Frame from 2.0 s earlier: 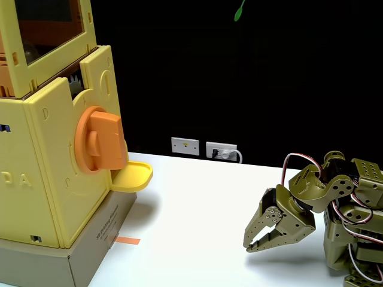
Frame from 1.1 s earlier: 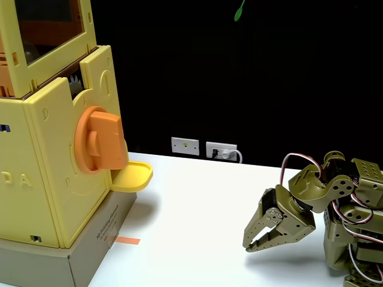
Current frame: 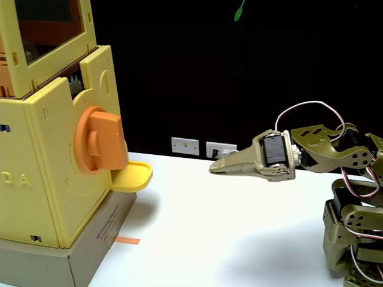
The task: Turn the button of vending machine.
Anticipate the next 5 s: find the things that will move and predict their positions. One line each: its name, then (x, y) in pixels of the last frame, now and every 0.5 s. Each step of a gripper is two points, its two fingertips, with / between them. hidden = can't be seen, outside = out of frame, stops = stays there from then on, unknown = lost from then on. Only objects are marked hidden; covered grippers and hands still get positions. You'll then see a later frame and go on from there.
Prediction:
gripper: (209, 172)/(209, 172) (193, 172)/(193, 172) (178, 167)/(177, 169) (170, 165)/(168, 169) (157, 162)/(139, 174) (137, 137)/(126, 145) (126, 135)/(114, 143) (122, 134)/(109, 142) (114, 134)/(105, 139) (112, 136)/(110, 138) (113, 147)/(111, 143)

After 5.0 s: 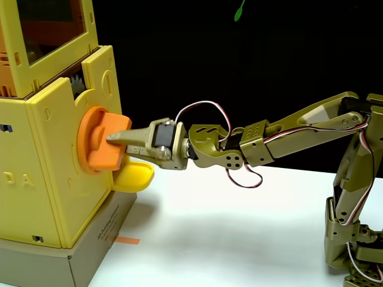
gripper: (113, 147)/(111, 143) (114, 147)/(115, 140) (113, 138)/(116, 135) (113, 138)/(116, 136) (112, 136)/(120, 130) (129, 134)/(137, 104) (167, 142)/(149, 104) (143, 145)/(119, 140) (125, 134)/(106, 138) (115, 136)/(107, 138) (112, 137)/(110, 138)

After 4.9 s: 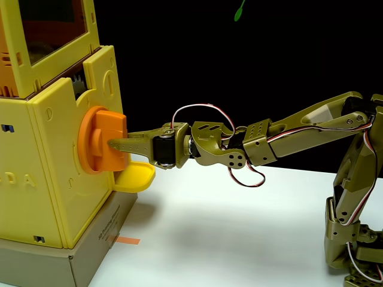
gripper: (112, 137)/(110, 138) (115, 144)/(112, 140) (121, 144)/(123, 137) (123, 132)/(125, 131) (122, 133)/(124, 131) (126, 118)/(134, 106) (183, 117)/(182, 105) (222, 190)/(222, 190) (243, 204)/(243, 204) (251, 230)/(251, 230) (252, 246)/(251, 246)

